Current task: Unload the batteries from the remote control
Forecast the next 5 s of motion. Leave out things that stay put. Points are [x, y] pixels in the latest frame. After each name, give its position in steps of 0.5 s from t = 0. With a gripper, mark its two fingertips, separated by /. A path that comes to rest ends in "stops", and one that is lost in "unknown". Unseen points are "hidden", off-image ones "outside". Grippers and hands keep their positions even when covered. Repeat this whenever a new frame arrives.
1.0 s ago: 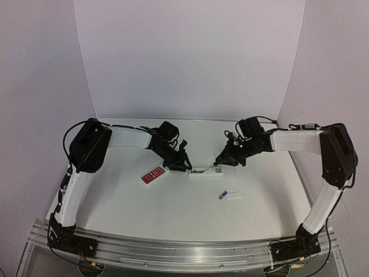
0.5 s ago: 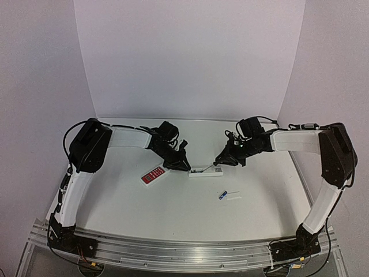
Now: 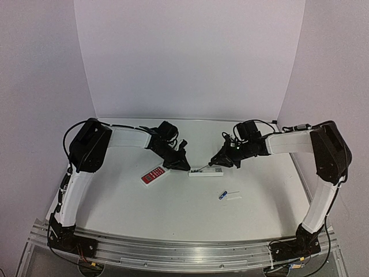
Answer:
white remote control: [206, 171] [206, 171] [205, 173] [203, 181] [201, 183] [199, 184] [193, 186] stops
black and yellow screwdriver: [210, 164] [212, 164] [214, 165] [211, 167] [209, 168] [206, 169] [198, 175] [205, 174] [227, 166] [229, 171] [226, 174]
blue battery: [197, 171] [197, 171] [197, 172] [195, 174] [194, 175] [188, 178] [163, 187] [155, 190] stops
robot's left gripper: [188, 170]/[189, 170] [188, 170]/[189, 170] [188, 170]/[189, 170] [189, 170]/[190, 170] [189, 170]/[190, 170] [189, 171]/[189, 171] [187, 174]/[187, 174] [187, 175]/[190, 174] [168, 151]/[185, 149] [131, 143]/[149, 138] [91, 144]/[109, 136]
robot's right gripper: [213, 161]/[214, 162] [214, 161]/[216, 162] [216, 161]/[218, 162] [214, 164]/[216, 165] [213, 165]/[215, 166] [208, 165]/[210, 166] [199, 171]/[201, 173] [204, 165]/[206, 166] [232, 157]/[234, 158] [233, 163]/[244, 173] [268, 157]/[285, 167]

